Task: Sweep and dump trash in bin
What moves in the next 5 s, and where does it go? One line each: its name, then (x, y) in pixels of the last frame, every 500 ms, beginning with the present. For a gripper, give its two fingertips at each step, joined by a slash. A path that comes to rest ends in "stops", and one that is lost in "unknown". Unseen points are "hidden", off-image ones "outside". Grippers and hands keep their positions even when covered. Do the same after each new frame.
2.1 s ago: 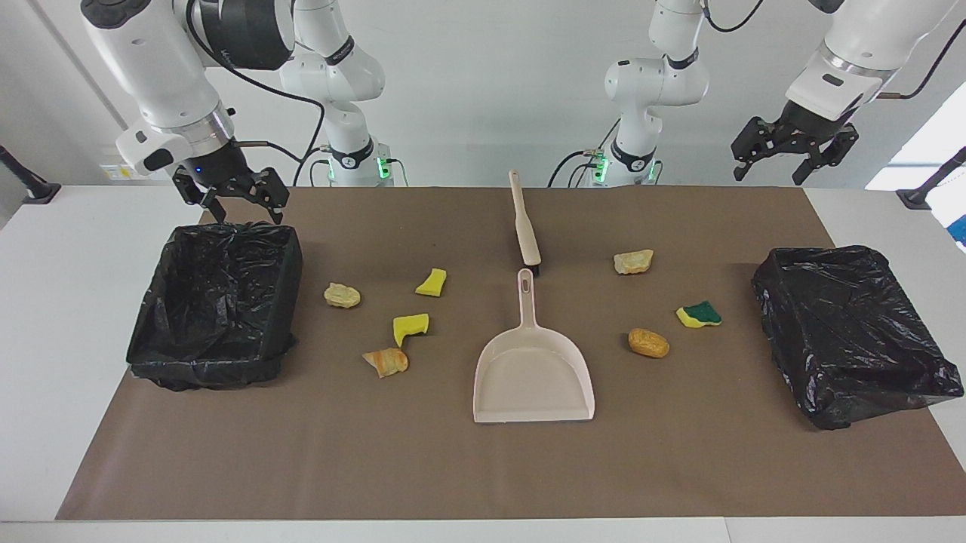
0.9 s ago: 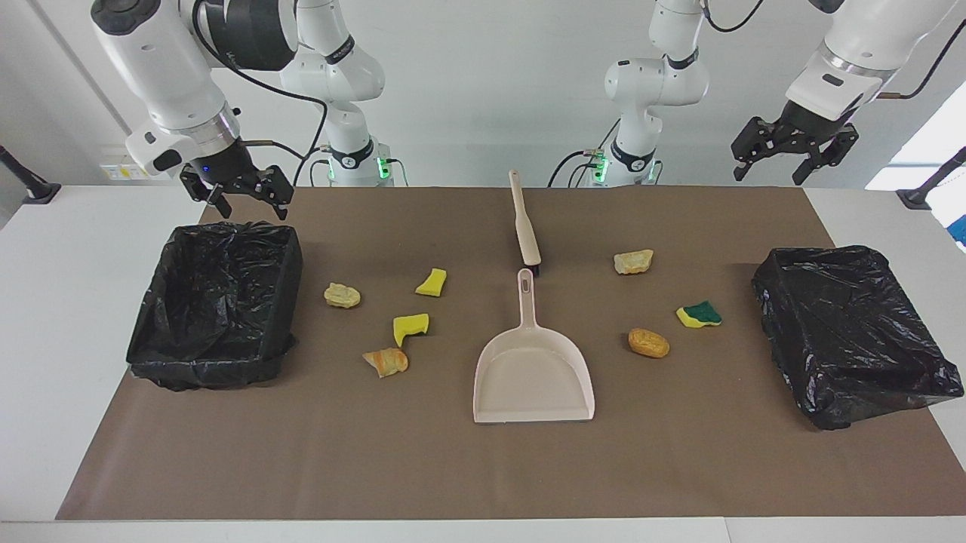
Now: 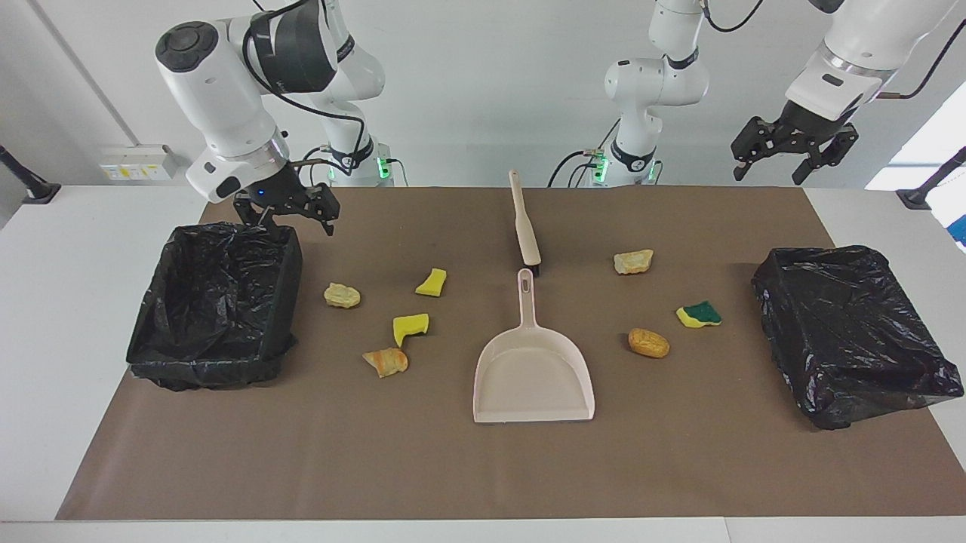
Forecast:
beige hand brush: (525, 228) (525, 228) (525, 228) (525, 228) (525, 228) (525, 228) (525, 228) (527, 229) (548, 230) (607, 219) (621, 214)
robot's left gripper: (741, 176)/(796, 179) (749, 175)/(803, 177) (681, 171)/(732, 171) (563, 184)/(606, 184) (504, 199)/(541, 196) (506, 209)/(538, 206) (507, 204)/(535, 203) (516, 205)/(525, 205) (533, 207)/(542, 206) (582, 189)/(591, 184) (585, 193)/(592, 186)
robot's right gripper: (280, 236)/(330, 232) (339, 268)/(388, 264) (414, 313)/(461, 308) (428, 320)/(475, 315) (426, 321)/(473, 316) (425, 321)/(471, 317) (425, 322)/(471, 317) (424, 322)/(471, 317) (424, 323)/(471, 318) (448, 324)/(495, 317) (482, 315)/(527, 313)

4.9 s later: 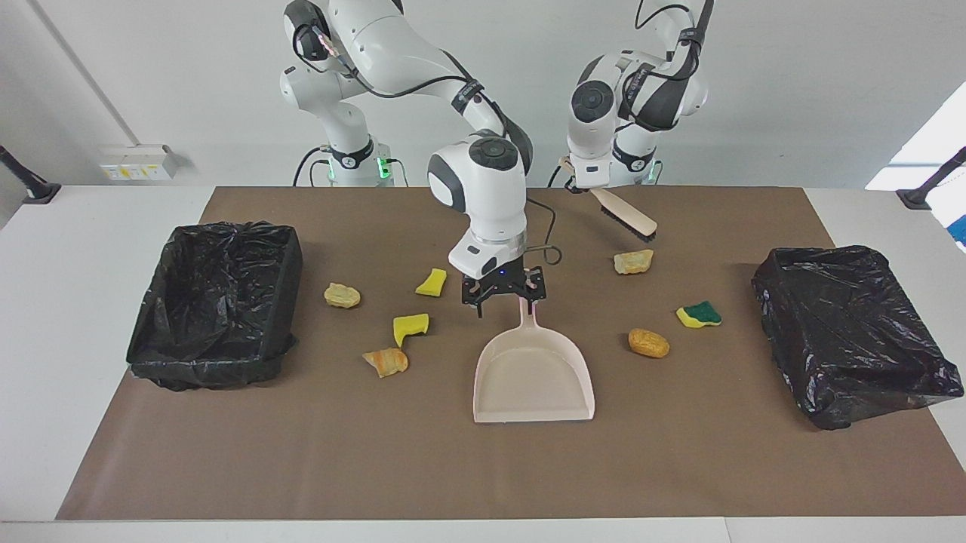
beige dustpan: (533, 367) (533, 367) (533, 367) (533, 367) (533, 367) (534, 367) (536, 367) (533, 367) (518, 363) (522, 339) (524, 319)
beige hand brush: (620, 211) (626, 232) (643, 253) (682, 268) (721, 283) (742, 293) (728, 293) (706, 293) (680, 296) (679, 300) (698, 307)
green and yellow sponge piece: (699, 314) (699, 314) (699, 314) (699, 314) (699, 314) (700, 313) (700, 312) (687, 310) (662, 311) (653, 320) (671, 332)
pale oblong bread chunk: (632, 261) (633, 263) (645, 277) (661, 293) (661, 293) (661, 293) (661, 293) (657, 292) (636, 286) (628, 284) (628, 284)
robot's left gripper: (584, 190)/(591, 183) (592, 223)/(597, 215) (613, 252)/(616, 244) (645, 252)/(647, 243) (704, 261)/(711, 255) (709, 259)/(720, 257) (724, 257)/(735, 257) (694, 260)/(705, 261) (672, 262)/(683, 263) (670, 264)/(681, 265) (688, 275)/(699, 276)
robot's right gripper: (481, 315)/(526, 312) (483, 314)/(528, 312) (499, 300)/(541, 297) (501, 299)/(537, 296) (510, 297)/(530, 295) (511, 296)/(530, 294) (515, 294)/(529, 293) (502, 298)/(516, 294) (457, 303)/(470, 295) (447, 308)/(452, 296) (457, 297)/(459, 284)

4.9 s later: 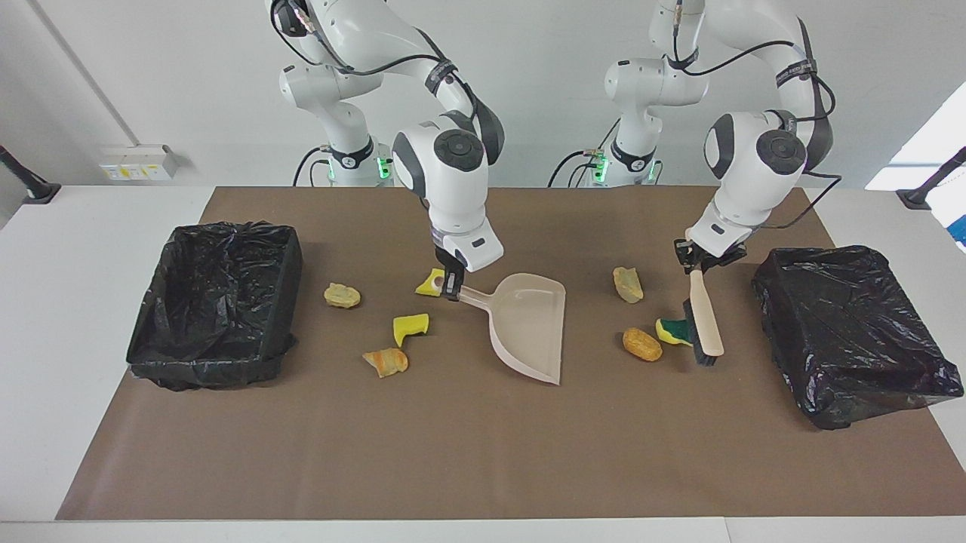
beige hand brush: (702, 306) (672, 310) (624, 307) (558, 288) (559, 268) (604, 259) (657, 259) (645, 261) (610, 275) (564, 271) (555, 254)
brown bread roll: (642, 344) (628, 346) (598, 343) (530, 315) (519, 309) (519, 309) (519, 309) (519, 309) (519, 309) (519, 317) (519, 321)
green and yellow sponge piece: (675, 332) (647, 332) (600, 321) (541, 298) (537, 288) (590, 284) (637, 270) (625, 281) (593, 302) (547, 306) (537, 299)
pale oblong bread chunk: (628, 284) (628, 284) (628, 284) (628, 284) (628, 284) (628, 284) (635, 285) (630, 288) (602, 304) (544, 294) (529, 284)
robot's left gripper: (689, 273)/(700, 273) (677, 281)/(688, 282) (624, 273)/(635, 276) (557, 253)/(567, 256) (555, 234)/(565, 236) (589, 229)/(599, 227) (635, 234)/(643, 230) (619, 234)/(627, 230) (585, 250)/(594, 247) (542, 244)/(552, 243) (537, 224)/(547, 223)

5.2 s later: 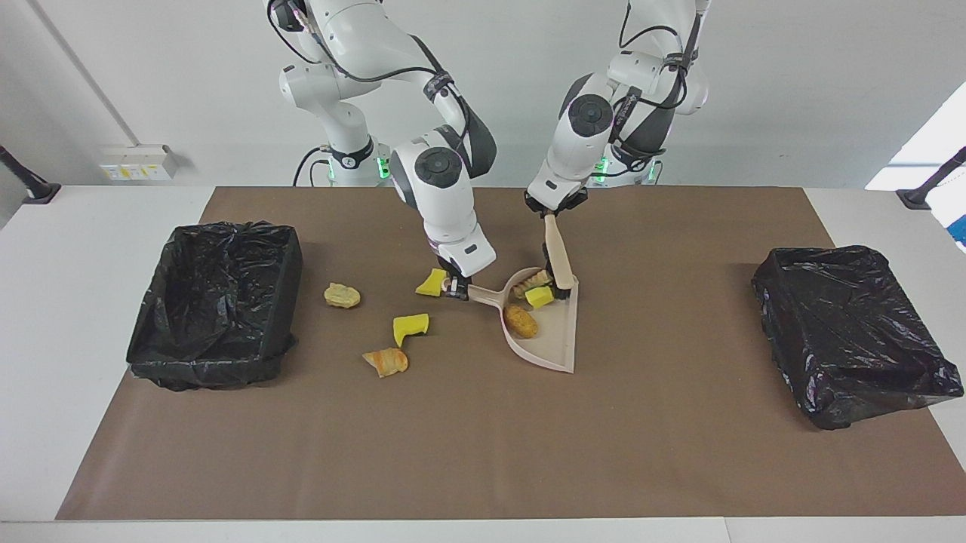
beige dustpan: (534, 314) (534, 314) (513, 311) (456, 305) (363, 303) (260, 292) (177, 262) (161, 240) (190, 235) (265, 261) (367, 312)
beige hand brush: (557, 247) (573, 244) (568, 220) (552, 212) (547, 214) stops
brown bread roll: (519, 321) (519, 321) (498, 317) (441, 313) (347, 310) (253, 301) (196, 280) (215, 294) stops
green and yellow sponge piece: (539, 296) (539, 299) (515, 295) (458, 288) (369, 287) (278, 281) (218, 264) (245, 280) (246, 278) hidden (246, 278)
pale oblong bread chunk: (530, 282) (537, 281) (514, 276) (457, 269) (369, 265) (281, 260) (219, 246) (235, 263) (234, 264) hidden (234, 264)
robot's left gripper: (543, 216)/(553, 215) (553, 212)/(563, 210) (552, 187)/(562, 185) (535, 187)/(544, 186) (534, 189)/(544, 187) (530, 192)/(539, 191) (524, 194)/(542, 192) (538, 209)/(577, 209) (628, 192)/(676, 195) (694, 172)/(747, 174) (725, 177)/(780, 179)
robot's right gripper: (463, 299)/(466, 287) (463, 299)/(466, 287) (445, 302)/(446, 289) (373, 294)/(374, 280) (276, 288)/(282, 274) (153, 264)/(163, 250) (72, 229)/(81, 215) (55, 205)/(62, 190) (77, 191)/(86, 176) (173, 207)/(184, 194) (290, 258)/(301, 247)

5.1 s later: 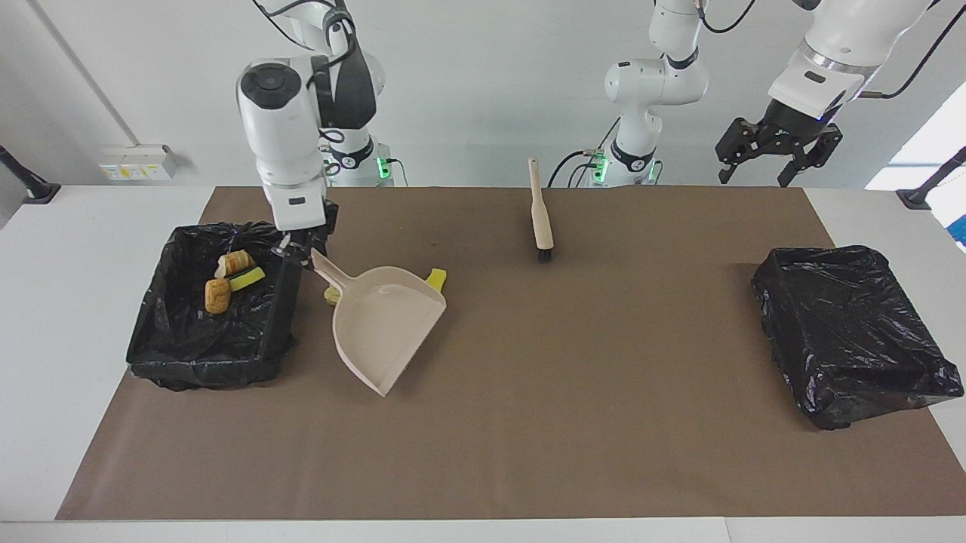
beige dustpan: (383, 320) (455, 376) (513, 386) (542, 384) stops
robot's right gripper: (308, 267)/(319, 256) (398, 312)/(411, 304) (480, 311)/(494, 307) (530, 308)/(545, 308) (526, 304)/(562, 304) (526, 252)/(568, 252) (526, 212)/(564, 214) (518, 190)/(552, 191) (521, 186)/(545, 187) stops

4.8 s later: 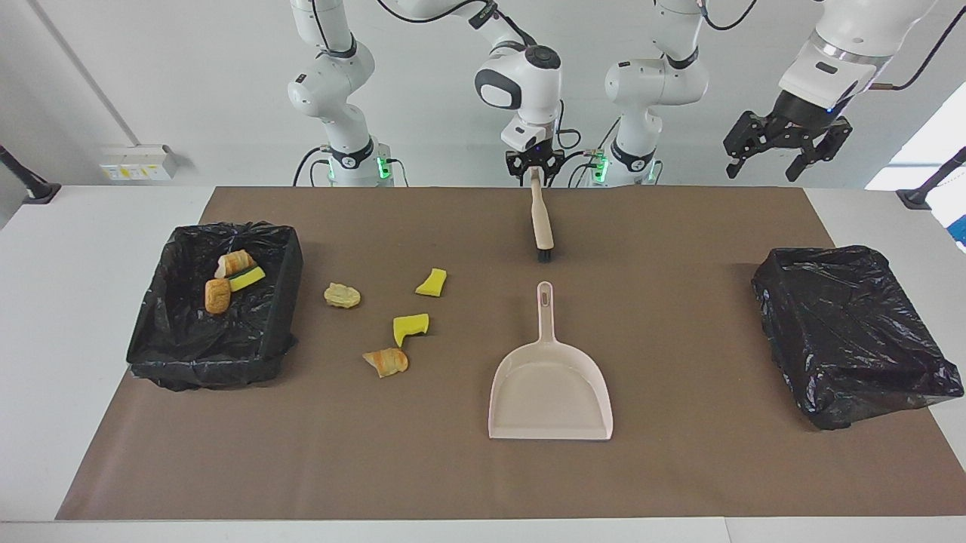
beige hand brush: (542, 217) (534, 216) (520, 212) (476, 223) (384, 253) (336, 262) (330, 264) (352, 261) (332, 264) (338, 265) (381, 264)
pale rounded bread piece: (343, 296) (343, 296) (343, 296) (343, 296) (343, 296) (343, 296) (343, 297) (357, 292) (357, 291) (359, 291) (376, 286)
robot's right gripper: (522, 185)/(545, 184) (526, 183)/(535, 183) (527, 178)/(537, 178) (477, 175)/(488, 175) (390, 205)/(402, 207) (343, 214)/(354, 217) (339, 221)/(350, 223) (356, 218)/(366, 220) (336, 216)/(347, 217) (334, 221)/(345, 222) (380, 221)/(391, 221)

